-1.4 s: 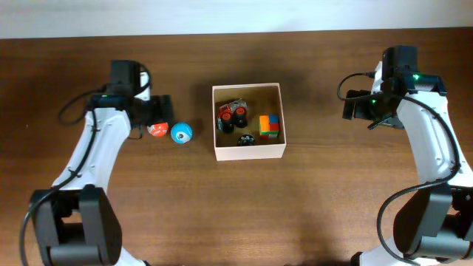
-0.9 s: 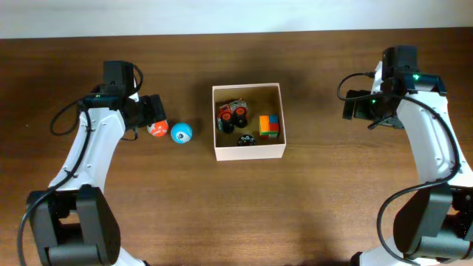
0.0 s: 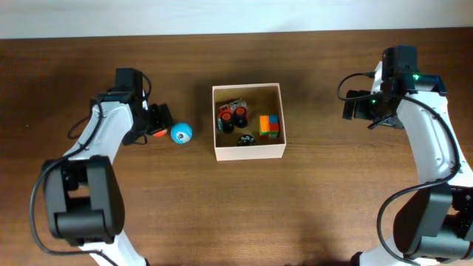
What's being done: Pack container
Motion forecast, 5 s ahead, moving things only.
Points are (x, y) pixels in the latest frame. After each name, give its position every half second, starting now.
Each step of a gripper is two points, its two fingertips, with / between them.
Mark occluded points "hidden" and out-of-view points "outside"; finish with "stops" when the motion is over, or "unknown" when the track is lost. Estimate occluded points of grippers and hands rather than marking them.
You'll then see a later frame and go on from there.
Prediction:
red-orange ball: (157, 127) (154, 117) (151, 108) (157, 103) (200, 117) (243, 132) (267, 141) stops
robot's left gripper: (142, 133)/(172, 122) (143, 131)/(173, 120) (151, 128)/(165, 122) (147, 78)/(164, 74) (241, 87)/(258, 90) (219, 82)/(254, 90) (154, 117)/(191, 115) (167, 131)/(201, 126) (153, 130)/(186, 125) (161, 130)/(193, 129) (167, 136)/(197, 136)

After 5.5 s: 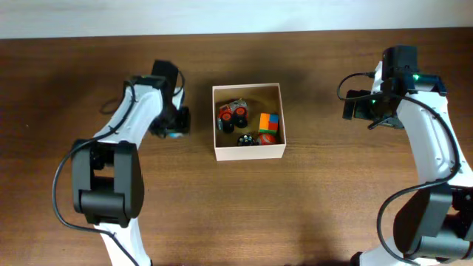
blue eyeball ball: (175, 127) hidden (248, 135) (251, 126) stops
robot's left gripper: (172, 127)/(190, 127) (209, 89)/(231, 93) (225, 93)/(258, 104) (181, 96)/(216, 104) (141, 88)/(179, 89) stops

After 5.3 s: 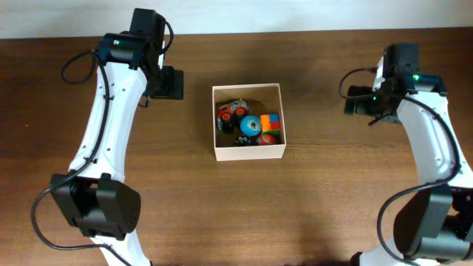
robot's left gripper: (140, 88)/(178, 89) (140, 87)/(178, 88) (140, 87)/(178, 88) (140, 87)/(178, 88) (140, 87)/(178, 88) (140, 87)/(178, 88) (140, 87)/(178, 88) (140, 88)/(178, 89) (135, 49)/(177, 51) (108, 120)/(152, 121) (99, 151)/(145, 148)
robot's right gripper: (349, 107)/(385, 114) (347, 84)/(390, 85) (352, 141)/(396, 144) (349, 154)/(391, 157) (342, 161)/(382, 162) stops

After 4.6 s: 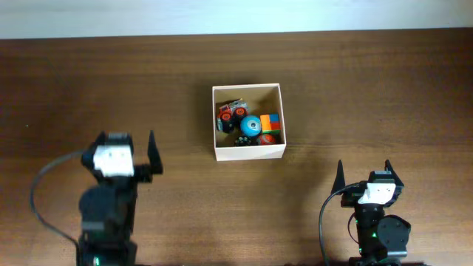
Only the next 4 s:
robot's left gripper: (105, 133)/(151, 132) (100, 152)/(145, 149) (97, 158)/(143, 154) (102, 164)/(146, 160) (116, 167)/(157, 168) stops

